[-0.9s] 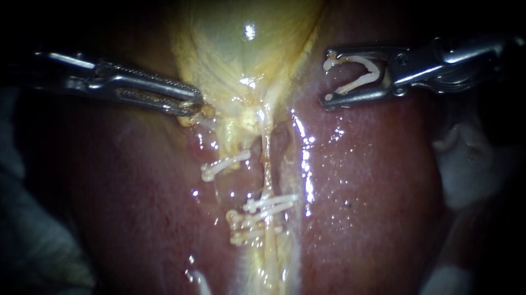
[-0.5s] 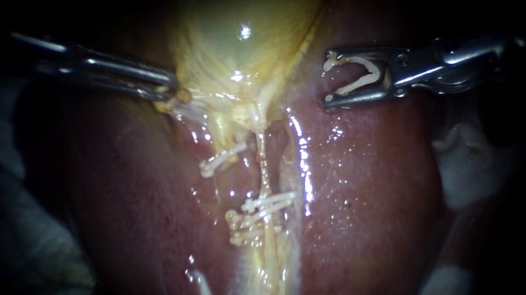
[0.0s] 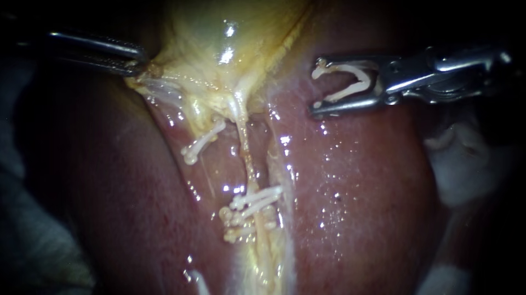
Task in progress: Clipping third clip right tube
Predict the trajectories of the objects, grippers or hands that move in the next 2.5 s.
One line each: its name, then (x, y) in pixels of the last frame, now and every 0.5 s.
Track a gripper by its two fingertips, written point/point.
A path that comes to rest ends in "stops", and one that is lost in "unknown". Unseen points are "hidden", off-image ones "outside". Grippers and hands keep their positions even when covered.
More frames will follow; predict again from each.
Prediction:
white surgical clip: (343, 83) (298, 135) (280, 142) (261, 149) (245, 153) (237, 155)
right gripper: (316, 61)/(311, 112) (271, 117)/(265, 160) (257, 127)/(250, 163) (239, 136)/(232, 166) (220, 143)/(216, 166) (210, 152)/(208, 165)

